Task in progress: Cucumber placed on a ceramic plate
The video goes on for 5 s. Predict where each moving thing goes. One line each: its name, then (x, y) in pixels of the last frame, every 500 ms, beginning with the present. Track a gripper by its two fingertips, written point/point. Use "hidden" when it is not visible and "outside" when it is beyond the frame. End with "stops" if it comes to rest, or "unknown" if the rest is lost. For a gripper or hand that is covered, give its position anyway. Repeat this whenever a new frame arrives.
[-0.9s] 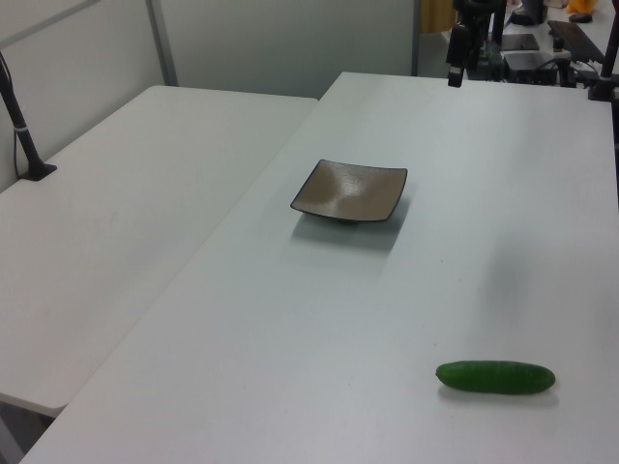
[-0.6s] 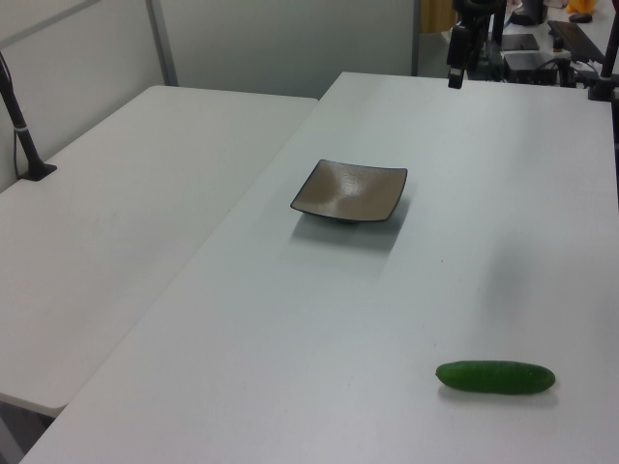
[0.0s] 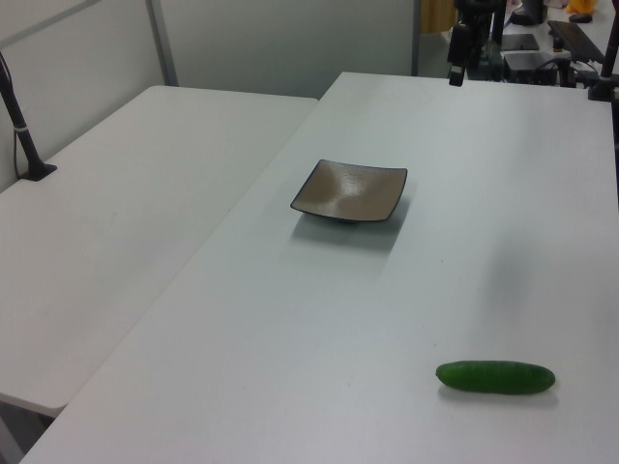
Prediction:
green cucumber: (495, 377) (495, 377) (495, 377) (495, 377) (495, 377) (495, 377) (495, 377) (495, 377) (495, 377) (495, 377) (493, 331)
gripper: (471, 70)/(456, 86) (470, 91)/(460, 111) (493, 136)/(497, 162) (523, 200)/(540, 229) (502, 271)/(518, 303) (488, 318)/(496, 354) (491, 342)/(500, 380) (498, 354)/(507, 393) (497, 362)/(505, 397) (498, 374)/(503, 394) (494, 336)/(498, 354)

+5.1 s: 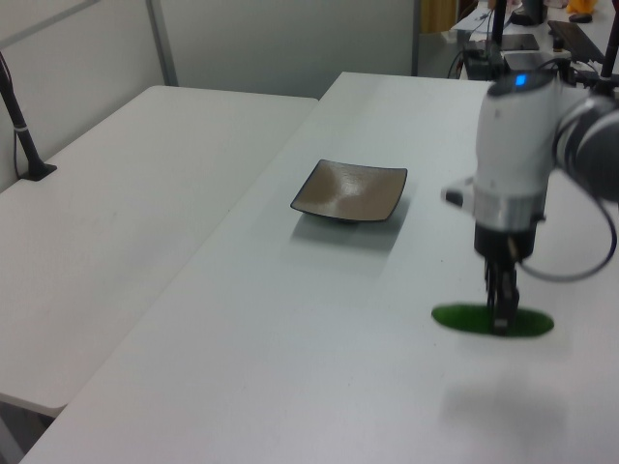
green cucumber: (492, 320) (484, 233) (454, 167) (422, 145) (374, 151) (343, 168) (335, 174) (339, 186) (340, 194) stops
gripper: (495, 317)/(499, 335) (487, 223)/(487, 237) (457, 161)/(455, 171) (424, 144)/(423, 153) (376, 151)/(372, 161) (347, 168)/(342, 178) (340, 175)/(335, 186) (343, 166)/(335, 183) (354, 124)/(343, 142) (451, 65)/(445, 79) (506, 48)/(496, 59)

